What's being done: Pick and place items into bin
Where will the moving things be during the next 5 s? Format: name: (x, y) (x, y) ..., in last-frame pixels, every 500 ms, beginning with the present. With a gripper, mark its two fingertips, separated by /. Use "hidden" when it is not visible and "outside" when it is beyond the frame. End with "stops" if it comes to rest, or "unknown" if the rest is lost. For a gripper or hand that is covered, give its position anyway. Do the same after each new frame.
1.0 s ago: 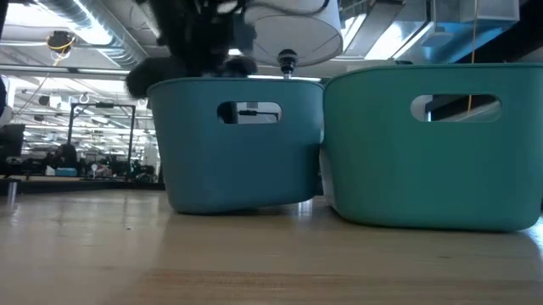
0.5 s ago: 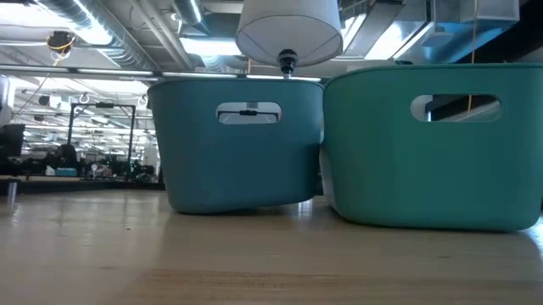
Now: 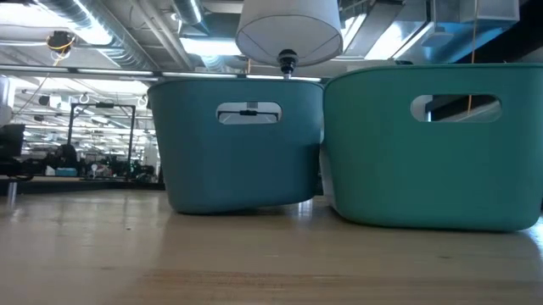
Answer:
left gripper: outside outside outside (100, 0)/(91, 49) (129, 23)/(103, 66) (137, 51)/(106, 86) (144, 79)/(109, 106) (144, 96)/(105, 117) (125, 79)/(112, 110) (125, 79)/(111, 112) (124, 68)/(111, 107)
right gripper: outside outside outside outside outside outside (437, 68)/(426, 108) (417, 103)/(429, 120) (416, 114)/(424, 122) (416, 114)/(424, 123) (426, 93)/(434, 113)

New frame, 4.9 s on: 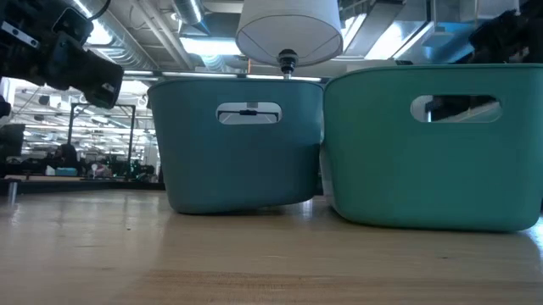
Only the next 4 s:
right gripper: (425, 105)/(433, 119) (431, 43)/(440, 90) (432, 47)/(437, 91) (437, 62)/(426, 107) (435, 66)/(426, 108) (435, 69)/(425, 108) stops

